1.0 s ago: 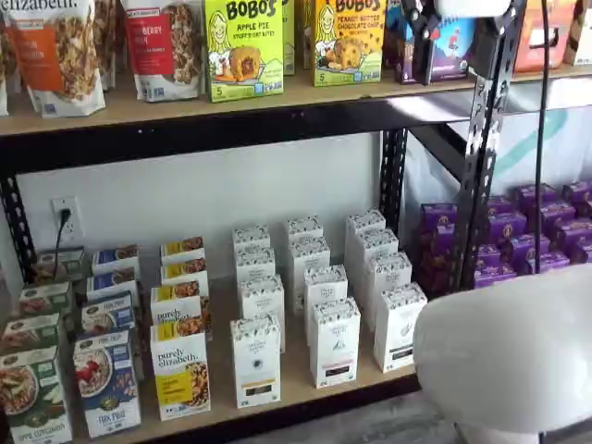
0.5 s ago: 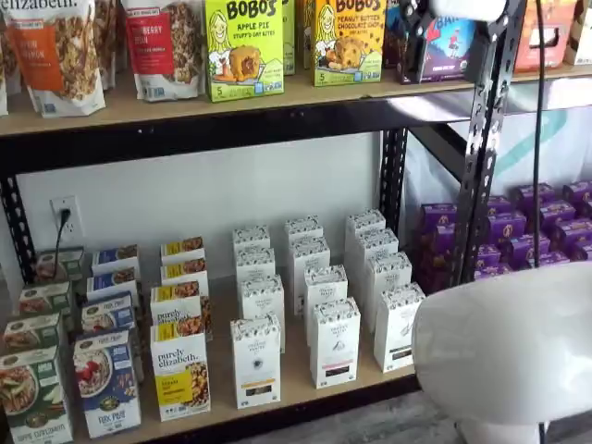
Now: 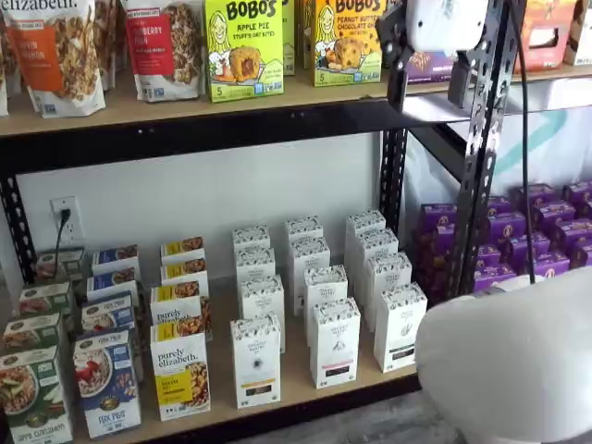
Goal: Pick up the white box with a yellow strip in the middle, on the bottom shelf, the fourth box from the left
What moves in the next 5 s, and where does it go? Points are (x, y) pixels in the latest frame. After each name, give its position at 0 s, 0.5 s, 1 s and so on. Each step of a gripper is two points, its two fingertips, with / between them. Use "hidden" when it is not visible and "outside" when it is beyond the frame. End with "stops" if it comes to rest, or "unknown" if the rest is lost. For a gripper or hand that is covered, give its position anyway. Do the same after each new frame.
gripper: (397, 105)/(452, 102) (376, 142)/(430, 134) (345, 179)/(396, 170) (311, 216)/(360, 207) (290, 250)/(336, 241) (283, 271)/(326, 258) (275, 286)/(317, 274) (265, 297)/(305, 287) (257, 312)/(296, 303) (255, 327)/(293, 318) (248, 329)/(285, 322)

